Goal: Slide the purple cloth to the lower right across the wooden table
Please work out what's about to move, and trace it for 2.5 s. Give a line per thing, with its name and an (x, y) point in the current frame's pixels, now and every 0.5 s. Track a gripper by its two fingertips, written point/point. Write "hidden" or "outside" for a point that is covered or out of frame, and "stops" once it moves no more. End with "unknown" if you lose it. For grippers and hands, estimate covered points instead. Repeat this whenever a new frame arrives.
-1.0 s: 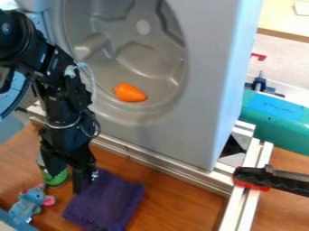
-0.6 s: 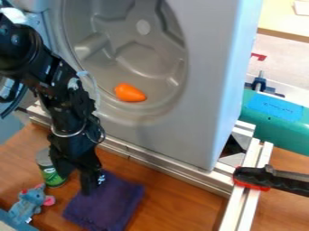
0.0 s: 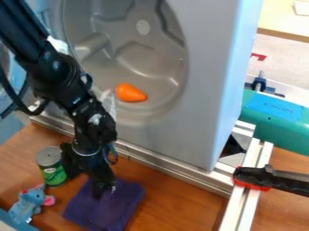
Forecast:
purple cloth: (104, 203) (104, 203) (111, 200) (130, 209) (149, 219) (168, 228)
black robot gripper: (72, 179)/(97, 199) (78, 191)/(101, 208) (85, 193)/(109, 205) (92, 196)/(118, 211) (98, 199)/(126, 216) (105, 202)/(135, 221)

